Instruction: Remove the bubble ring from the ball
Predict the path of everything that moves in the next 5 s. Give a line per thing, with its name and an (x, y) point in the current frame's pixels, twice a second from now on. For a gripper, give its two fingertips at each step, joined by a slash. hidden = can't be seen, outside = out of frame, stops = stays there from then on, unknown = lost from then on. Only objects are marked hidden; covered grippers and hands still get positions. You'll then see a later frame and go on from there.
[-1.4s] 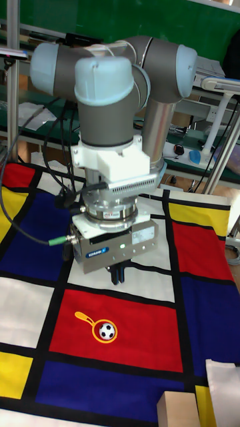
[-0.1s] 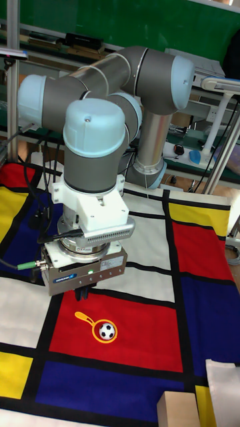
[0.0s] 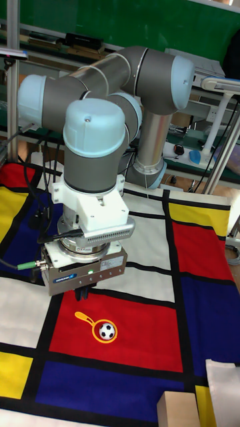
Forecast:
robot gripper: (78, 301)/(86, 299) (74, 301)/(81, 300) (70, 302)/(77, 300) (66, 303)/(73, 301) (65, 312)/(72, 310) (64, 321)/(71, 319) (67, 327)/(75, 324) (74, 330)/(81, 325) (79, 333)/(87, 325) (79, 332)/(88, 322) (78, 331)/(89, 319)

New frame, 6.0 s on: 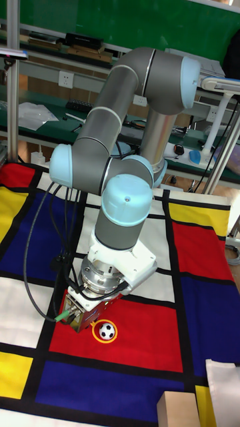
yellow bubble ring: (97, 327) (97, 327) (97, 327) (97, 327) (97, 327) (97, 327) (97, 327) (98, 327) (99, 327) (101, 327) (103, 326)
robot gripper: (86, 328)/(96, 316) (84, 326)/(94, 314) (83, 325)/(93, 313) (83, 325)/(92, 313) (83, 324)/(91, 313) (84, 322)/(89, 315) (84, 321)/(89, 315) (85, 321)/(89, 315) (86, 320)/(90, 315) (87, 320)/(92, 315) (89, 319)/(94, 314)

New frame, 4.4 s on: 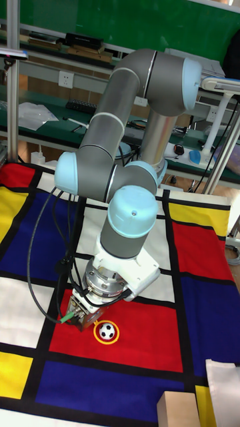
yellow bubble ring: (100, 327) (102, 326) (104, 326) (97, 321) (86, 315) (74, 310) (71, 310) (73, 314) (72, 319) (69, 326) (66, 332)
robot gripper: (87, 320)/(91, 315) (89, 319)/(93, 314) (90, 318)/(95, 313) (84, 317)/(91, 312) (74, 312)/(80, 307) (63, 306)/(70, 303) (61, 306)/(69, 303) (64, 309)/(73, 307) (61, 312)/(73, 310) (58, 315)/(72, 314) (55, 318)/(71, 317)

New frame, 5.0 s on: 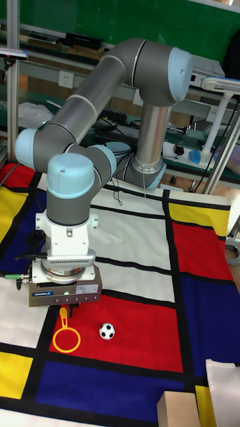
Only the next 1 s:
robot gripper: (55, 318)/(71, 317) (53, 314)/(73, 313) (56, 299)/(72, 299)

